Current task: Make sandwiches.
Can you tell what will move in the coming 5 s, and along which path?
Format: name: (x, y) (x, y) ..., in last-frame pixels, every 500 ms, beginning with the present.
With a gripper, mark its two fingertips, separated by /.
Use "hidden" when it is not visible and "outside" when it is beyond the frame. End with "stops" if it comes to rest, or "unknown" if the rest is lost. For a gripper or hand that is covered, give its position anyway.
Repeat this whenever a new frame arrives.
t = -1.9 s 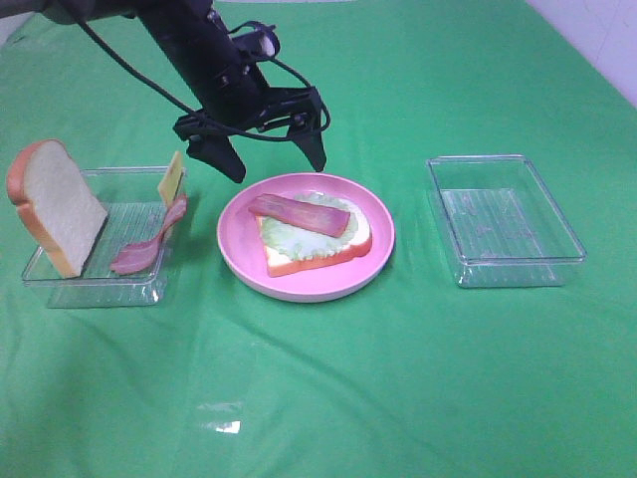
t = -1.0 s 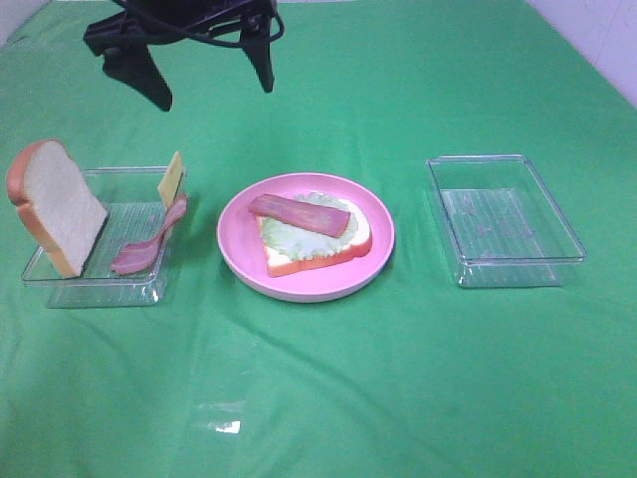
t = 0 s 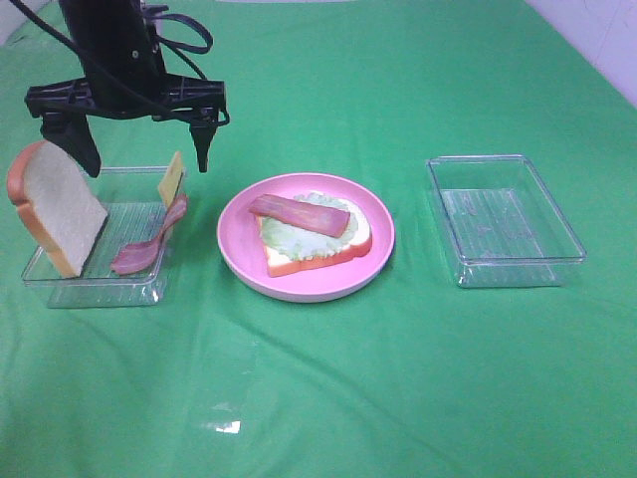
bacon strip: (151, 242) (151, 242) (151, 242) (151, 242) (151, 242) (149, 242) (147, 242) (149, 238) (184, 226) (275, 188) (330, 156)
black robot gripper: (95, 176)/(203, 171) (104, 214)/(207, 213) (112, 224)/(203, 224) (120, 229)/(197, 228) (127, 233)/(191, 232) (151, 232)/(171, 231) (159, 231)/(165, 230) (160, 225)/(166, 224) (184, 206)/(192, 204) (248, 162)/(257, 157) (315, 125)/(324, 117)

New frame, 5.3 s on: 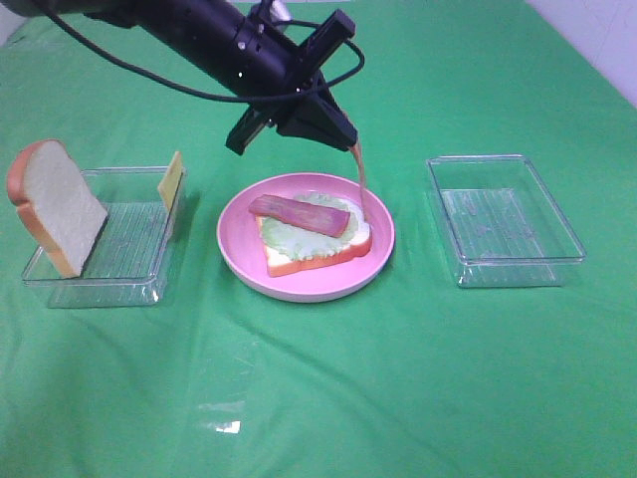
bacon strip: (360, 179) (348, 218) (319, 221) (314, 206) (308, 209) stops
black robot gripper: (347, 150)/(356, 142) (321, 207)/(331, 200) (282, 210)/(291, 205) (273, 186)/(303, 179) (234, 152)/(314, 141) (163, 128)/(255, 120) (112, 144)/(209, 139) (101, 179)/(194, 174) (118, 195)/(201, 189) (146, 194)/(179, 192) (160, 190)/(171, 190)

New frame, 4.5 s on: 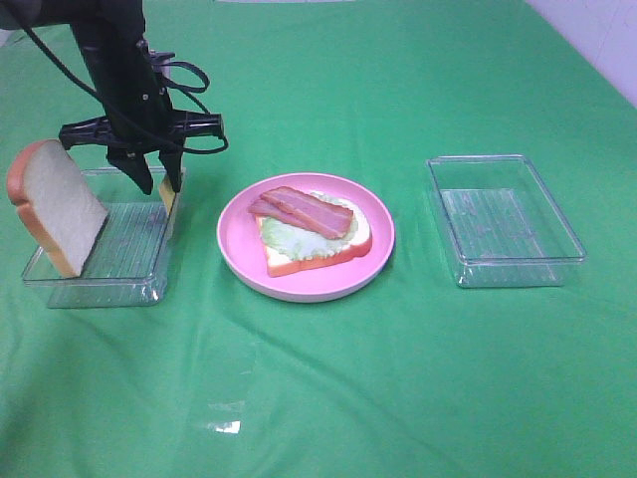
yellow cheese slice: (170, 193) (168, 192) (167, 166) (208, 110) (291, 134) (349, 197) (334, 211) (319, 226) (309, 236) stops
black robot gripper: (148, 194)/(177, 192) (161, 189)/(171, 190) (164, 157)/(171, 157) (204, 97)/(213, 95) (288, 126)/(297, 119) (347, 190)/(357, 184) (306, 196)/(332, 194) (266, 203)/(308, 204) (224, 193)/(290, 197) (161, 98)/(252, 101) (21, 90)/(119, 92)

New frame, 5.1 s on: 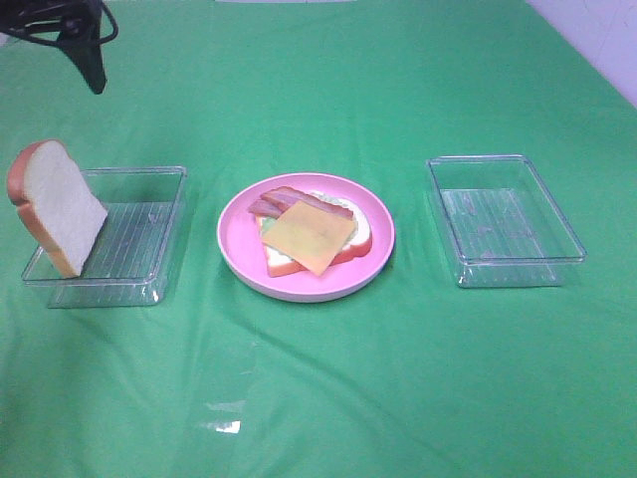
plain white bread slice: (56, 207) (56, 207) (56, 207) (56, 208) (63, 203) (134, 84) (254, 101) (326, 180) (324, 203) (316, 208) (310, 213)
black robot gripper: (0, 92)/(99, 94) (0, 169)/(52, 164) (7, 185)/(63, 177) (19, 194)/(63, 191) (24, 193)/(66, 189) (102, 83)/(129, 64) (224, 101)/(248, 82) (297, 179)/(321, 161) (279, 188)/(311, 173) (216, 144)/(277, 136) (138, 103)/(223, 101)

